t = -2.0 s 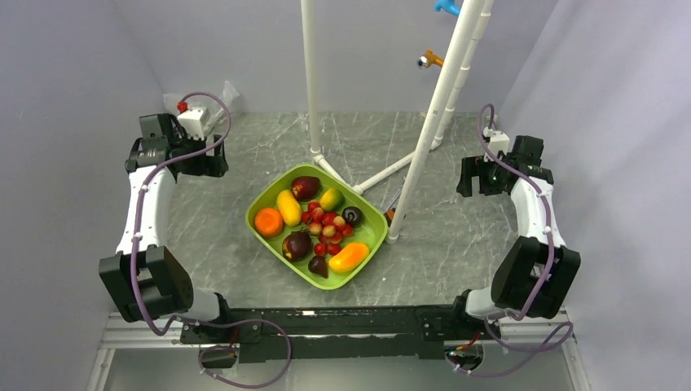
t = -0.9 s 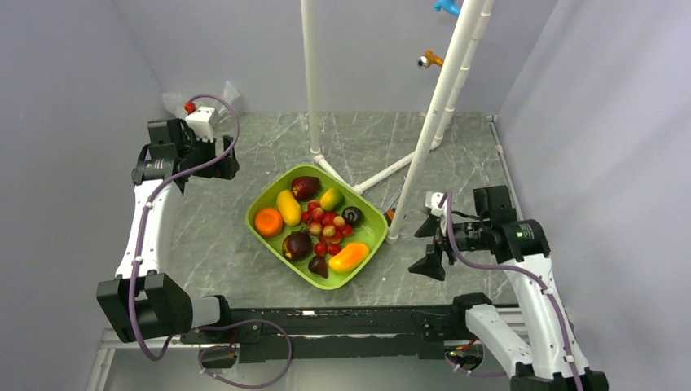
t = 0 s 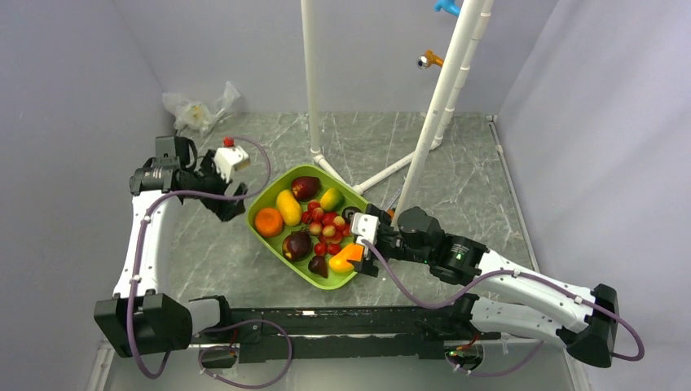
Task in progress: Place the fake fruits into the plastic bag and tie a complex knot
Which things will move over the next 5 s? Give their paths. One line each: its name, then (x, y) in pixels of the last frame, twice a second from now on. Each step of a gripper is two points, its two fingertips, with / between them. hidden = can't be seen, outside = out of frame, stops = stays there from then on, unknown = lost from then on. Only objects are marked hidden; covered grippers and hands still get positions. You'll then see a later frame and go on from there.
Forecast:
green tray of fake fruits: (317, 227) (317, 227) (319, 224) (322, 219) (329, 207) (344, 193) (342, 179) (333, 161) (328, 152) stops
white pipe frame: (412, 110) (412, 110) (412, 110) (416, 109) (428, 105) (445, 100) (454, 96) stops
translucent plastic bag: (201, 110) (201, 110) (201, 110) (201, 110) (201, 110) (201, 110) (201, 110) (201, 110) (201, 110) (202, 110) (221, 115)
robot's left gripper: (225, 187)/(245, 210) (245, 247)/(250, 276) (257, 231)/(265, 258) (263, 229)/(272, 254) (275, 217)/(285, 240) (290, 199)/(301, 220) (290, 188)/(303, 208) (218, 143)/(241, 157) (195, 123)/(219, 136) (199, 125)/(205, 130) (212, 143)/(212, 143)
robot's right gripper: (347, 259)/(355, 222) (344, 276)/(346, 240) (349, 288)/(343, 265) (352, 266)/(352, 264) (363, 251)/(362, 250) (375, 235)/(375, 233) (373, 219)/(373, 218) (361, 202)/(361, 201) (360, 197)/(362, 173) (343, 198)/(346, 167) (338, 197)/(344, 165)

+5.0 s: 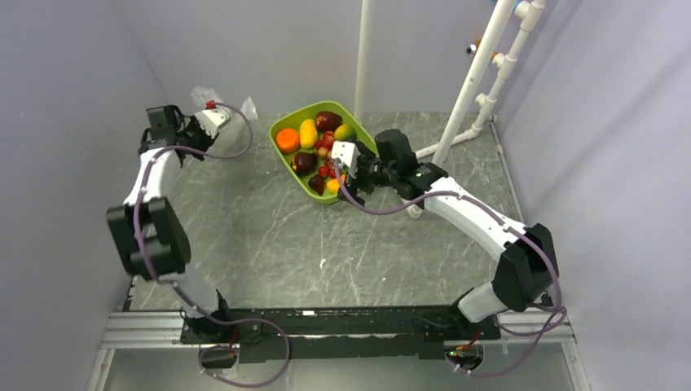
translucent plastic bag: (223, 116) (266, 155) (300, 175) (314, 186) (308, 200) (320, 204) (318, 213) (311, 211) (312, 208) (298, 190) (316, 205)
robot's left gripper: (214, 143)/(214, 143) (277, 203)/(277, 203) (292, 210)/(292, 210) (256, 176)/(267, 206) (297, 174)/(306, 202) (248, 189)/(248, 189) (240, 188)/(253, 183) (237, 184)/(254, 205) (244, 193)/(257, 222) (268, 210)/(274, 246) (282, 187)/(293, 206)
robot's right gripper: (337, 197)/(345, 165) (316, 228)/(317, 190) (320, 206)/(320, 206) (343, 207)/(344, 207) (334, 223)/(334, 222) (357, 219)/(357, 203) (349, 241)/(347, 205) (335, 262)/(326, 229) (326, 265)/(318, 235) (311, 209)/(311, 208) (311, 213)/(311, 212)

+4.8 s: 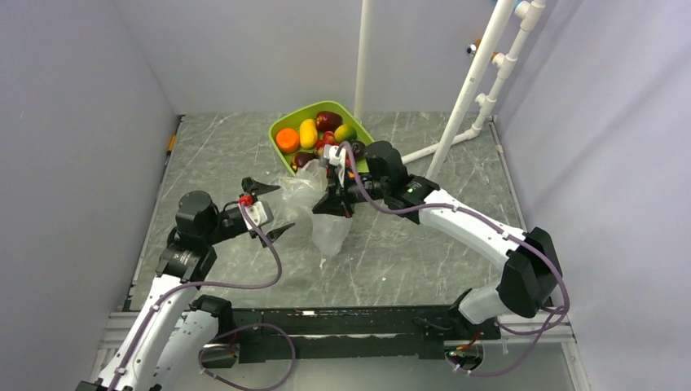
translucent plastic bag: (316, 202) (316, 213) (309, 215) (301, 217) (297, 221) (311, 227) (313, 222) (312, 219) (316, 238) (317, 248) (325, 243)
robot's left gripper: (280, 188)/(294, 222) (256, 191)/(256, 191) (254, 204)/(254, 204) (256, 203)/(256, 203) (252, 197)/(252, 197) (241, 194)/(249, 210) (254, 197)/(264, 223) (248, 184)/(248, 184) (265, 201)/(265, 201) (289, 211)/(289, 211) (256, 201)/(260, 234)
robot's right gripper: (312, 211)/(312, 210) (327, 206)/(327, 206) (320, 217)/(329, 186) (301, 231)/(312, 192) (345, 202)/(345, 202) (357, 211)/(357, 210) (354, 211)/(355, 210) (365, 207)/(365, 206) (360, 217)/(370, 188) (305, 218)/(307, 186) (325, 203)/(325, 202)

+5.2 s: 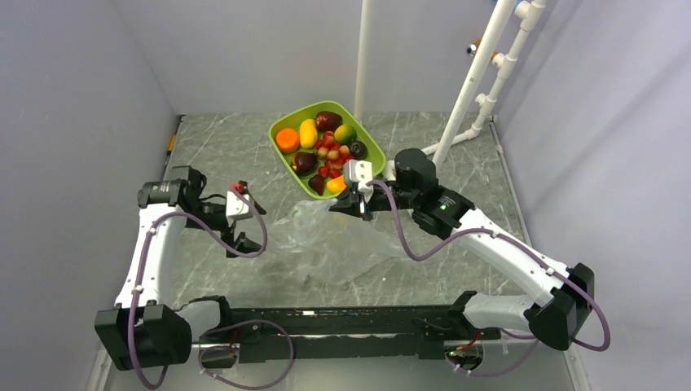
translucent plastic bag: (330, 240) (332, 246) (327, 243) (311, 222) (311, 221) (311, 221) (306, 205) (303, 218) (303, 258) (313, 278) (345, 251)
robot's left gripper: (266, 213)/(266, 247) (272, 246)/(272, 249) (246, 233)/(246, 233) (218, 180)/(234, 199) (269, 237)/(269, 271) (277, 238)/(278, 262) (240, 238)/(240, 238) (250, 274)/(250, 274) (309, 270)/(309, 270) (327, 240)/(327, 240) (310, 200)/(310, 200)
robot's right gripper: (325, 207)/(325, 206) (332, 198)/(332, 197) (360, 195)/(361, 195) (338, 179)/(356, 156) (361, 238)/(373, 215) (362, 266)/(373, 250) (373, 238)/(373, 238) (376, 224)/(376, 223) (338, 205)/(338, 205) (315, 194)/(329, 173) (357, 187)/(373, 159)

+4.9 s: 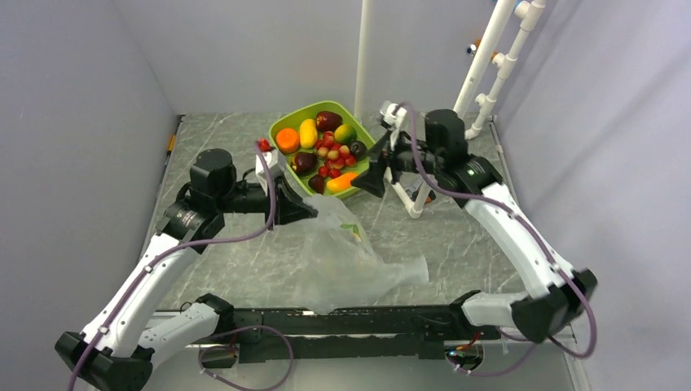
translucent plastic bag: (348, 262) (335, 214) (310, 198) (307, 200) (307, 203) (308, 203) (311, 213) (308, 224) (301, 237) (309, 236) (322, 227)
robot's left gripper: (317, 213)/(317, 213) (301, 175)/(301, 175) (296, 163)/(297, 162) (295, 166)/(303, 161) (226, 155)/(249, 173) (278, 174)/(283, 193) (257, 205)/(257, 205) (248, 172)/(262, 201) (299, 205)/(299, 206) (302, 225)/(302, 225) (311, 222)/(311, 222)
robot's right gripper: (350, 181)/(365, 154) (369, 173)/(394, 152) (361, 197)/(384, 182) (336, 203)/(350, 199) (355, 195)/(356, 194) (354, 202)/(354, 202) (372, 195)/(372, 195) (365, 194)/(365, 193) (363, 200)/(363, 199) (356, 155)/(372, 125) (334, 218)/(345, 188)

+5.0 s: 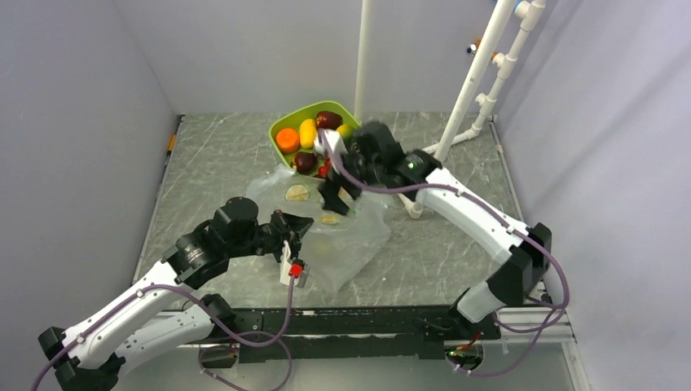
translucent plastic bag: (322, 227) (331, 232) (338, 243) (339, 253) (340, 258) (339, 262) (338, 263) (341, 262) (345, 262) (340, 256) (325, 232)
robot's left gripper: (313, 222)/(313, 222) (295, 250)/(295, 250) (302, 253)/(302, 253) (306, 256)/(306, 256) (305, 256)/(305, 256) (305, 257)/(305, 257) (306, 258)/(306, 258) (306, 258)/(306, 258) (306, 263)/(306, 263) (294, 244)/(294, 244) (282, 192)/(287, 225)
robot's right gripper: (323, 207)/(335, 177) (395, 214)/(396, 210) (367, 202)/(377, 166) (330, 220)/(324, 181) (349, 231)/(339, 192) (328, 247)/(317, 209) (329, 254)/(317, 215) (322, 249)/(318, 210) (299, 231)/(301, 191) (332, 201)/(332, 200) (357, 203)/(357, 203)

